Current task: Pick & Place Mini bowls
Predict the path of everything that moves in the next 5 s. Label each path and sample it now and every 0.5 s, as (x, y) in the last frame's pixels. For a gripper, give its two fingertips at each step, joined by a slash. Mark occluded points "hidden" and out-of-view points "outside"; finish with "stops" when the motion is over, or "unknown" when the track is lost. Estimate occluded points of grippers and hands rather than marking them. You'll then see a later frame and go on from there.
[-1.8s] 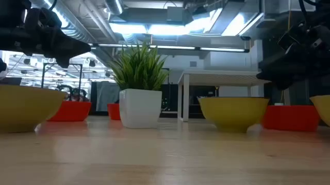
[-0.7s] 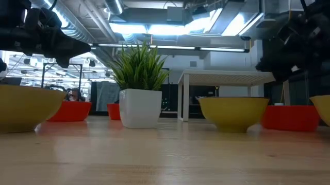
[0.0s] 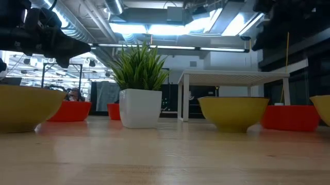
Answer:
robot's right gripper: (251, 42)/(248, 48) (230, 19)/(224, 29) outside/(233, 3) outside outside outside (219, 24)/(221, 39) (215, 51)/(215, 56) (193, 59)/(198, 61) (222, 54)/(232, 56) (254, 72)/(265, 73)

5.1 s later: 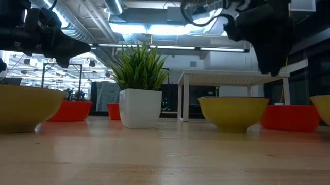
red bowl: (290, 118) (290, 118) (290, 118) (290, 118) (292, 118) (295, 117) (293, 102) (285, 71) (243, 34) (214, 17) (210, 18)
robot's right gripper: (256, 78)/(267, 79) (265, 86)/(274, 86) (276, 112)/(284, 110) (279, 126)/(284, 124) (280, 125)/(282, 124) (282, 124)/(282, 124) (280, 103)/(280, 103) (276, 70)/(276, 70) (230, 26)/(230, 26) (203, 8)/(203, 8) (203, 17)/(203, 17)

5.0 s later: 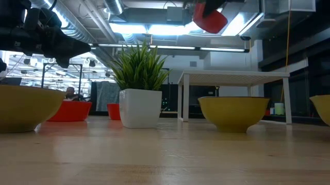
red bowl: (210, 18) (218, 27) (240, 33) (242, 46) (243, 58) (245, 69) stops
robot's right gripper: (203, 17)/(203, 17) (212, 26)/(213, 26) (233, 34)/(233, 34) (240, 47)/(240, 47) (238, 60)/(238, 60) (239, 70)/(239, 70) (239, 70)/(240, 70) (232, 57)/(236, 58) (218, 42)/(223, 47) (205, 21)/(209, 30) outside/(224, 7)

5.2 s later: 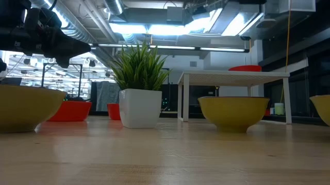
robot's right gripper: outside/(248, 2) outside outside outside outside outside outside outside outside outside outside

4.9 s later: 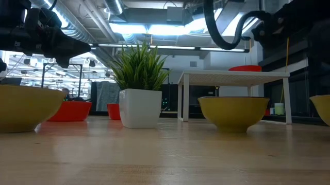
yellow bowl: (328, 112) (328, 112) (324, 112) (321, 81) (317, 51) (290, 18) (253, 3) (209, 2) (163, 3) (143, 2) (159, 0)
robot's right gripper: outside outside outside outside (329, 35)/(329, 35) outside outside outside outside outside outside

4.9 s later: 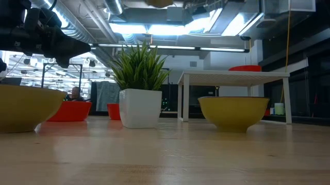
yellow bowl: (159, 0) hidden hidden hidden hidden (196, 32) (203, 44) (203, 60) (201, 63) stops
robot's right gripper: outside outside outside outside outside (195, 26)/(195, 26) (199, 36)/(200, 36) (200, 54)/(200, 54) (200, 57)/(200, 57) (199, 57)/(200, 57) (189, 34)/(191, 35)

